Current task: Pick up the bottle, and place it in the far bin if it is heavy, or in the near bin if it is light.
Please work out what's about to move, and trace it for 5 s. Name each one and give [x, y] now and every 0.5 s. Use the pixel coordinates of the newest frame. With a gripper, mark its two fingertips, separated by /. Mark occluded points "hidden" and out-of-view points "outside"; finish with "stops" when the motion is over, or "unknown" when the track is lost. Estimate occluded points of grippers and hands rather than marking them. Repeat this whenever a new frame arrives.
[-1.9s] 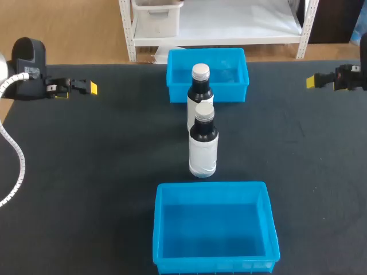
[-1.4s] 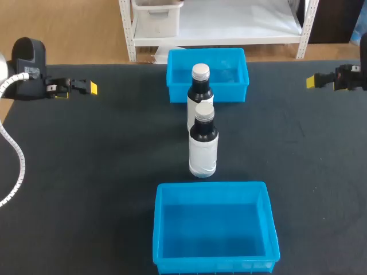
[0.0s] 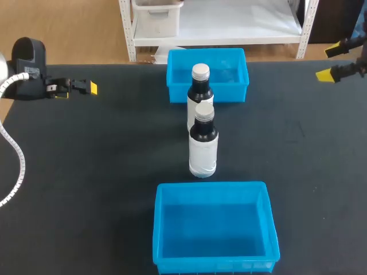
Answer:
robot's right gripper: [318, 76]/[326, 55] [306, 92]/[300, 69] [265, 113]/[260, 85] [233, 129]/[227, 102] [211, 137]/[206, 112] [203, 136]/[199, 111] [199, 137]/[195, 112] [198, 134]/[195, 116] [199, 134]/[196, 118] stops

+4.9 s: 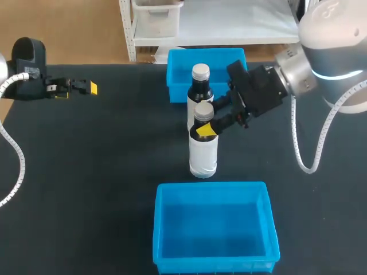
dark bottle with white label and cap: [204, 141] [208, 133] [229, 119] [255, 108] [279, 95] [273, 71] [267, 46] [232, 36] [210, 37] [199, 44] [189, 51]
robot's right gripper: [198, 132]/[196, 120] [202, 123]/[200, 111] [223, 108]/[221, 95] [251, 96]/[249, 84] [284, 83]/[283, 71] [296, 54]/[296, 43] [263, 31]/[262, 21] [227, 22]/[226, 13] [204, 26]/[205, 17] [188, 35]/[190, 26] [182, 39]/[185, 30]

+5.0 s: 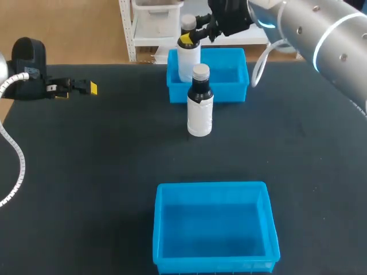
robot's right gripper: [182, 39]/[185, 30] [183, 42]/[187, 34] [182, 45]/[189, 33] [202, 43]/[211, 27] [252, 43]/[252, 30] [286, 56]/[278, 43] [277, 80]/[265, 67] [255, 90]/[249, 72] [230, 94]/[226, 73] [213, 95]/[209, 77] [202, 95]/[199, 77]

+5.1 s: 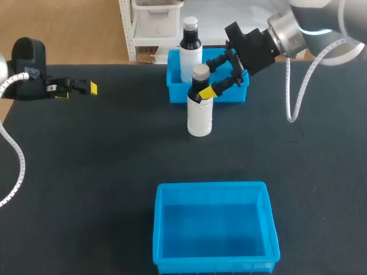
dark bottle with white label and cap: [200, 101] [200, 101] [205, 98] [210, 94] [228, 89] [265, 81] [292, 86] [280, 109] [244, 142] [221, 171] [199, 199]
robot's right gripper: [201, 95]/[198, 77] [197, 94]/[194, 79] [194, 89]/[193, 80] [197, 85]/[195, 77] [220, 75]/[219, 67] [261, 66]/[260, 57] [296, 68]/[293, 57] [282, 90]/[276, 76] [234, 134]/[221, 118] [201, 176]/[185, 161] [196, 194]/[181, 180]

